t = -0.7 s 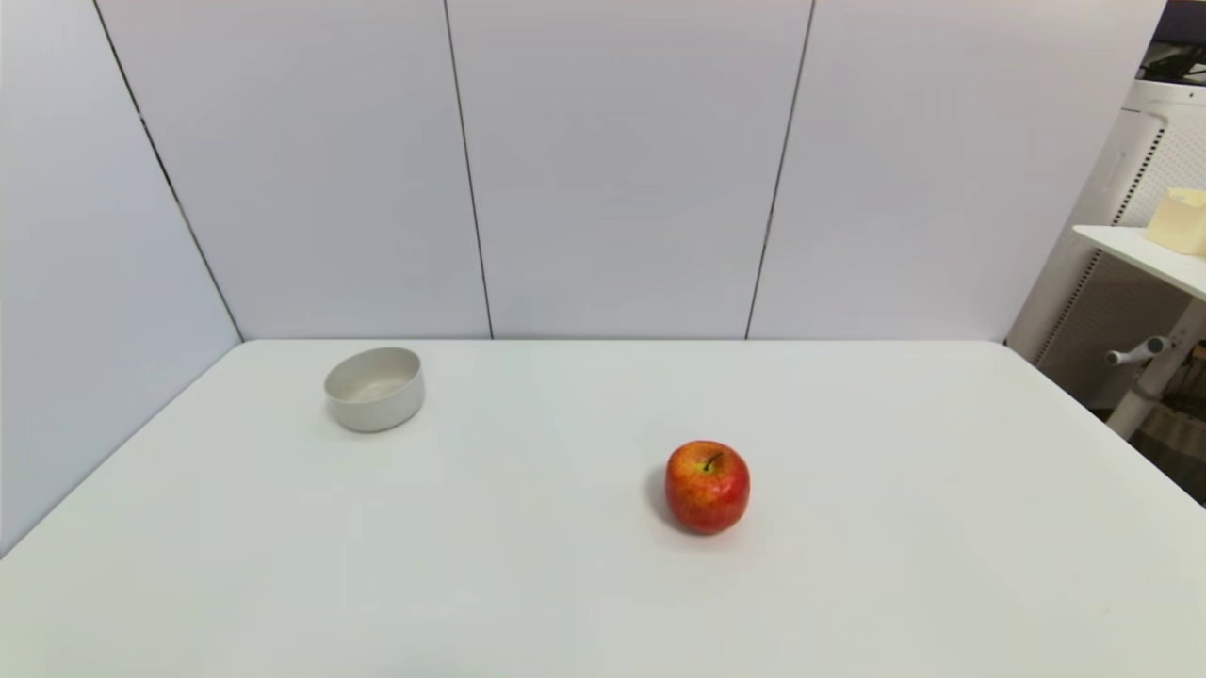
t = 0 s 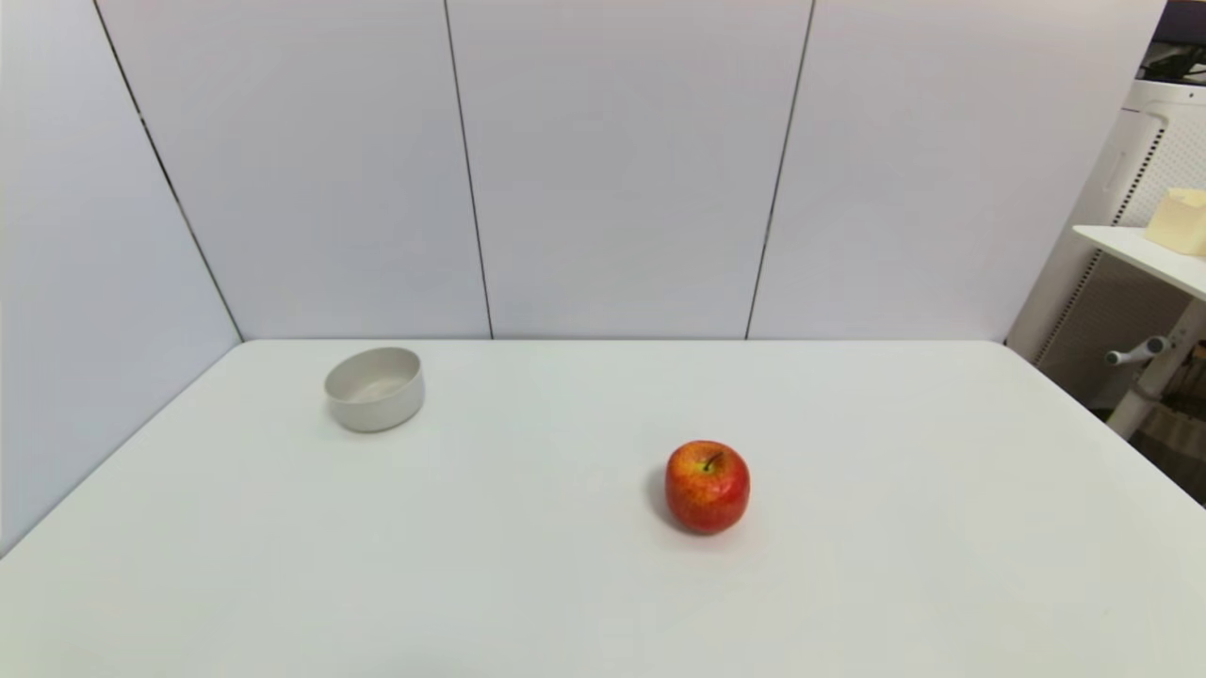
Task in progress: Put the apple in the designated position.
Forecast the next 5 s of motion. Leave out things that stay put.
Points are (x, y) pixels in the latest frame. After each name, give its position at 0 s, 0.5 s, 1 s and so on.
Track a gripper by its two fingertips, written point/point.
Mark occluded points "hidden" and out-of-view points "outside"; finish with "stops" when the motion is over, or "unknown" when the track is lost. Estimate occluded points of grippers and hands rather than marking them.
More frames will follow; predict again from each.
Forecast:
red apple: (707, 486) (707, 486) (707, 486) (707, 486) (707, 486) (707, 486) (708, 487) (708, 488) (719, 479) (637, 379) (553, 340)
robot's left gripper: outside outside/(123, 625) (346, 346)/(443, 412) (667, 395)/(761, 494) (688, 409)/(778, 486) (673, 416)/(758, 481) (675, 433)/(757, 499) (684, 463)/(763, 536) (692, 472)/(749, 524) (640, 377)/(698, 416) (479, 303)/(533, 321)

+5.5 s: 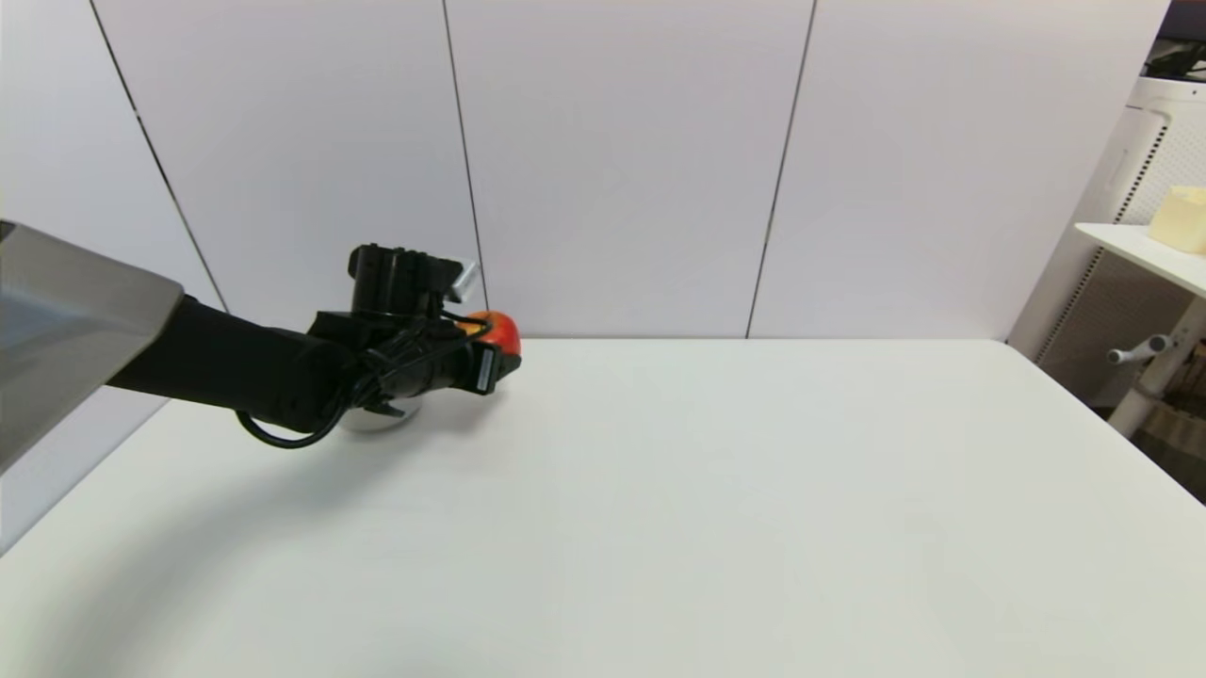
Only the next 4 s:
red apple: (488, 345) (506, 373) (505, 380) stops
robot's left gripper: (469, 344)/(518, 358) (488, 371)/(535, 386) (482, 382)/(534, 400) (471, 371)/(533, 392) (399, 326)/(479, 355) (141, 481)/(262, 521) outside outside outside

